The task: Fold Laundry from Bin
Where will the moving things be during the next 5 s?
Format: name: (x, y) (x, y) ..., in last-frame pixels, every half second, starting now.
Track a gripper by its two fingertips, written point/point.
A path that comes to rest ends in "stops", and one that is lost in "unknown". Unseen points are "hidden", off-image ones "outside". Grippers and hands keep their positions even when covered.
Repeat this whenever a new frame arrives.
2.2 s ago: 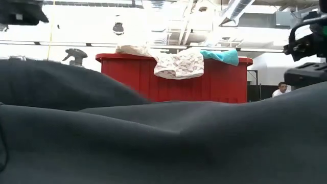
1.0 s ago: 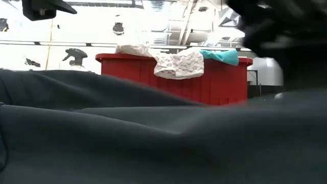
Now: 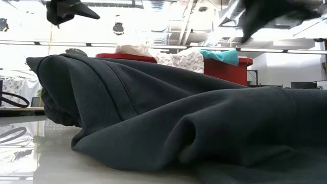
dark gray pants: (192, 120) (192, 120) (192, 120) (192, 120) (192, 120) (187, 121) (170, 122) (163, 123) stops
robot's left gripper: (101, 16)/outside (97, 18)/outside (98, 19)/outside (93, 18)/outside (82, 23)/outside (84, 24)/outside (87, 24)/(92, 0) (89, 44)/(95, 21) (120, 82)/(131, 68) (147, 111)/(161, 103) (153, 115)/(166, 108)
robot's right gripper: (237, 47)/(238, 47) (201, 104)/(201, 104) (297, 106)/(298, 106) (185, 59)/(193, 63) (163, 98)/(170, 100) (173, 119)/(176, 119) (118, 87)/(118, 87) (134, 56)/(135, 58) (239, 9)/(241, 11) outside outside

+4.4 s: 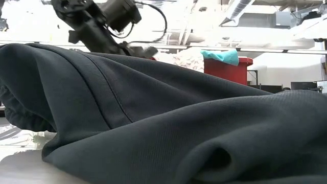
dark gray pants: (163, 123) (163, 123) (163, 123) (159, 124) (156, 128) stops
robot's left gripper: (144, 106)/(158, 98) (154, 112)/(168, 104) (162, 110)/(165, 108) (162, 104)/(162, 104) (122, 85)/(122, 85) (118, 56)/(119, 53) (105, 39)/(110, 26) (99, 45)/(103, 32) (97, 47)/(101, 34) stops
robot's right gripper: outside outside outside outside outside (212, 2)/(217, 13) outside outside outside outside outside

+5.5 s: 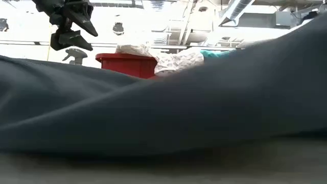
dark gray pants: (171, 105) (143, 118) (143, 118) (143, 118) (143, 117) (143, 116) (143, 116) (170, 95) (186, 93) (161, 114) (153, 115)
robot's left gripper: (93, 49)/(98, 37) (83, 52)/(86, 39) (63, 34)/(68, 12) (0, 51)/(23, 18) outside/(2, 54) outside outside/(45, 94) (39, 59)/(40, 57) outside outside (56, 15)/(56, 15)

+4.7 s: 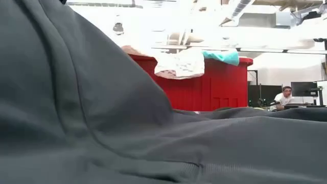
dark gray pants: (143, 125) (160, 109) (178, 92) (189, 80) (178, 86) (166, 91) stops
robot's left gripper: (55, 13)/(55, 13) (57, 13)/(57, 13) outside outside outside (52, 53)/(49, 21) (64, 63)/(68, 31) (43, 65)/(46, 32) outside/(1, 83) outside outside
robot's right gripper: outside outside outside outside outside outside outside (158, 6)/(162, 13) outside/(64, 14) outside/(6, 7) (151, 54)/(153, 67)

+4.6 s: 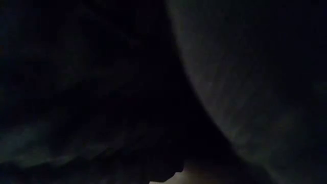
dark gray pants: (163, 92) (163, 92) (163, 92) (163, 92) (192, 95) (235, 100) (235, 100) (235, 100) (233, 100) (235, 98) (239, 95)
robot's left gripper: outside outside/(6, 83) (12, 97)/(21, 74) (17, 102)/(28, 80) (23, 99)/(36, 76) (82, 65)/(92, 38) (108, 92)/(120, 77) (110, 118)/(124, 105) (145, 81)/(145, 80) (176, 37)/(176, 37) outside
robot's right gripper: outside/(7, 42) (189, 61)/(188, 70) (96, 2)/(107, 24) (2, 4)/(32, 32) (173, 139)/(173, 140) (229, 42)/(225, 47) (199, 22)/(201, 32) (200, 16)/(204, 28) (198, 11)/(202, 24) outside outside

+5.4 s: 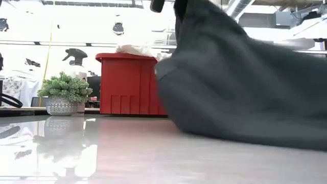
dark gray pants: (243, 92) (232, 109) (226, 114) (225, 118) (225, 118) (228, 118) (232, 118) (232, 102) (217, 118) (176, 132) (156, 130)
robot's left gripper: outside (200, 58)/(205, 54) (153, 29)/(159, 15) (108, 53)/(123, 34) (91, 107)/(119, 77) (115, 126)/(136, 94) (148, 109)/(156, 96) (181, 53)/(181, 52) (139, 9)/(139, 9) (90, 75)/(93, 71) (45, 50)/(46, 37)

